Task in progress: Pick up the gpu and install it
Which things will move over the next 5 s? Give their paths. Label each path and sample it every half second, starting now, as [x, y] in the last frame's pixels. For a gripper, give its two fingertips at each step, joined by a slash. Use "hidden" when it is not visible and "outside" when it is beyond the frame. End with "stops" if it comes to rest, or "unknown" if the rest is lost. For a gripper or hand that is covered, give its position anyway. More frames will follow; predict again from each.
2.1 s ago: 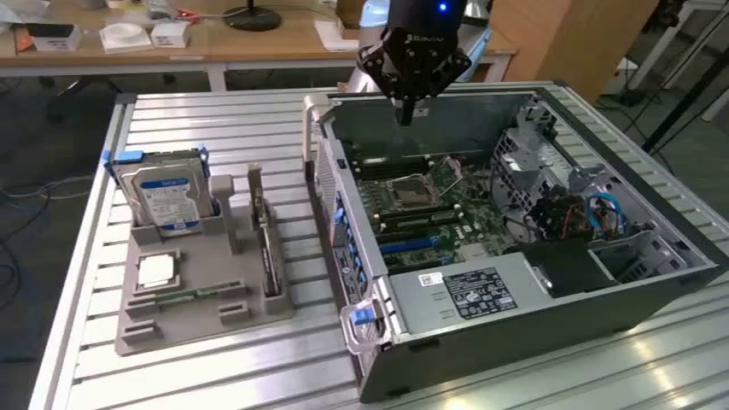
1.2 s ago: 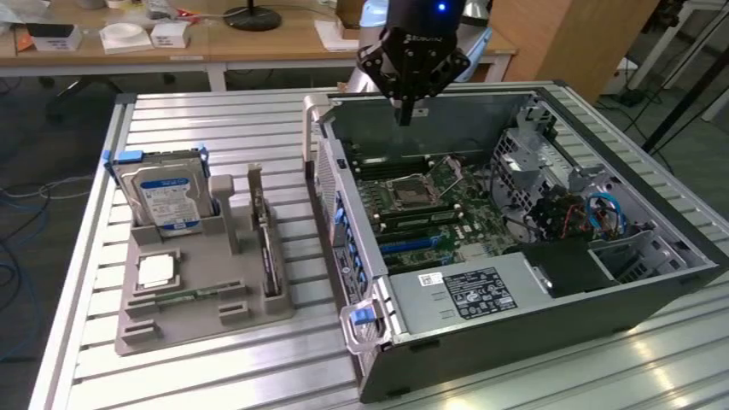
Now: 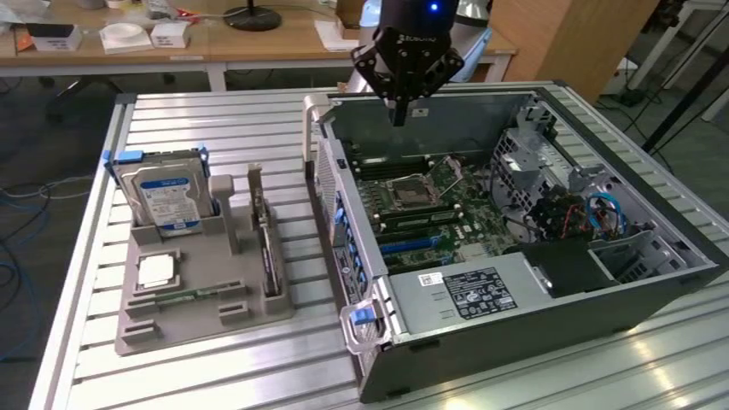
gripper: [396, 122]/[395, 122] [393, 123]/[393, 123] [391, 123]/[390, 123] [388, 123]/[388, 123] [386, 123]/[386, 123] [384, 124]/[383, 124] [381, 124]/[380, 124] [377, 124]/[377, 124] [374, 124]/[374, 124] [370, 125]/[370, 125] [365, 125]/[365, 125]

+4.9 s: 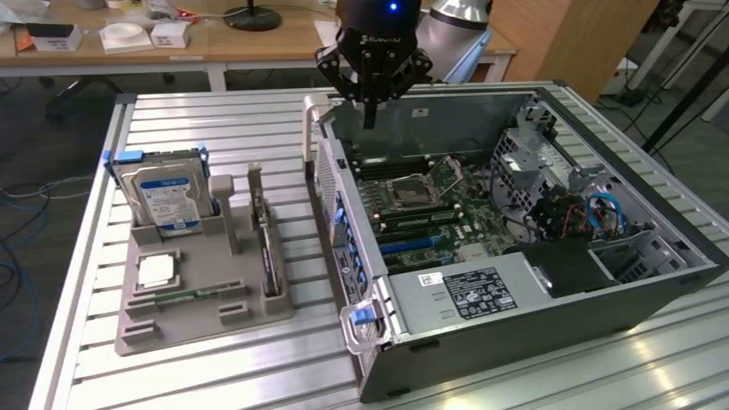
gripper: [366, 125]/[366, 125] [362, 125]/[361, 125] [358, 126]/[357, 126] [354, 126]/[353, 126] [350, 126]/[350, 126] [346, 127]/[346, 127] [341, 127]/[341, 127] [336, 128]/[335, 128] [331, 128]/[331, 128] [328, 128]/[327, 128] [324, 128]/[323, 128]

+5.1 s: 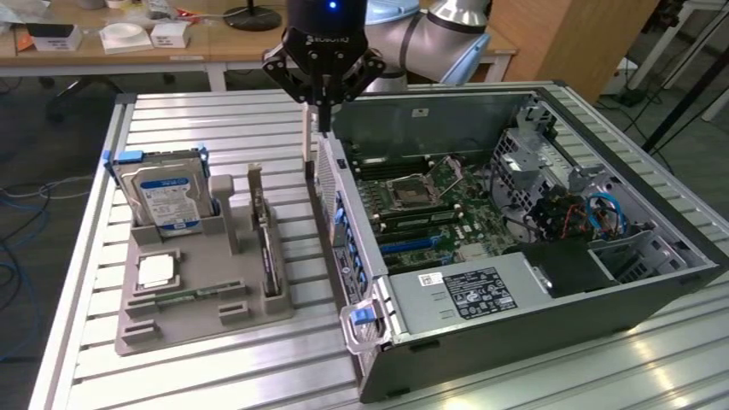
gripper: [323, 128]/[323, 129] [319, 129]/[319, 129] [314, 129]/[313, 129] [310, 130]/[309, 130] [306, 130]/[305, 130] [302, 130]/[301, 130] [298, 130]/[298, 131] [294, 131]/[294, 131] [291, 131]/[291, 131] [288, 131]/[287, 131] [284, 132]/[283, 132]

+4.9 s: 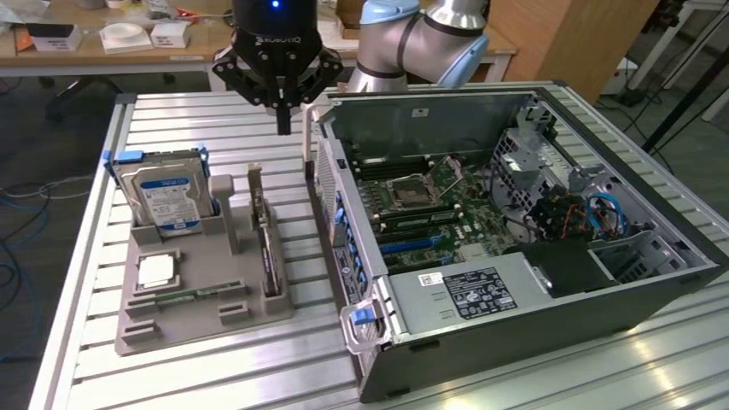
gripper: [285, 132]/[284, 132] [281, 132]/[280, 132] [276, 132]/[276, 132] [271, 133]/[271, 133] [266, 133]/[265, 133] [264, 133]/[263, 133] [264, 133]/[263, 133] [273, 133]/[254, 134] [277, 132]/[249, 133] stops

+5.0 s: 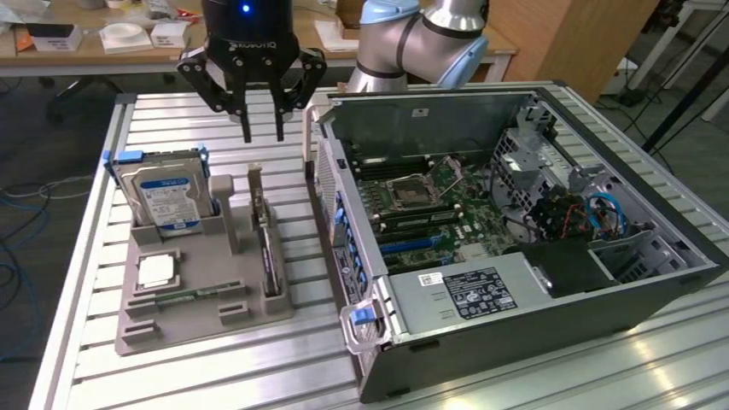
gripper: [278, 137]/[250, 139] [279, 140]/[250, 141] [279, 140]/[250, 141] [279, 140]/[250, 141] [279, 141]/[250, 142] [278, 148]/[250, 149] [278, 154]/[250, 155] [278, 155]/[249, 157] [278, 160]/[250, 162] [278, 166]/[251, 167] [279, 171]/[251, 173]

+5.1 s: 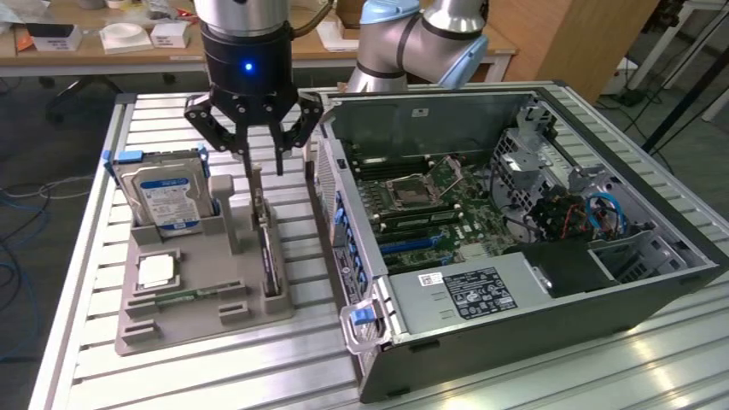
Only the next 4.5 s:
gripper: [279, 172]/[252, 174] [279, 178]/[252, 179] [279, 183]/[253, 185] [280, 188]/[254, 190] [280, 193]/[254, 195] [280, 198]/[255, 200] [280, 202]/[255, 204] [280, 203]/[255, 205] [280, 209]/[255, 211] [280, 214]/[255, 216]

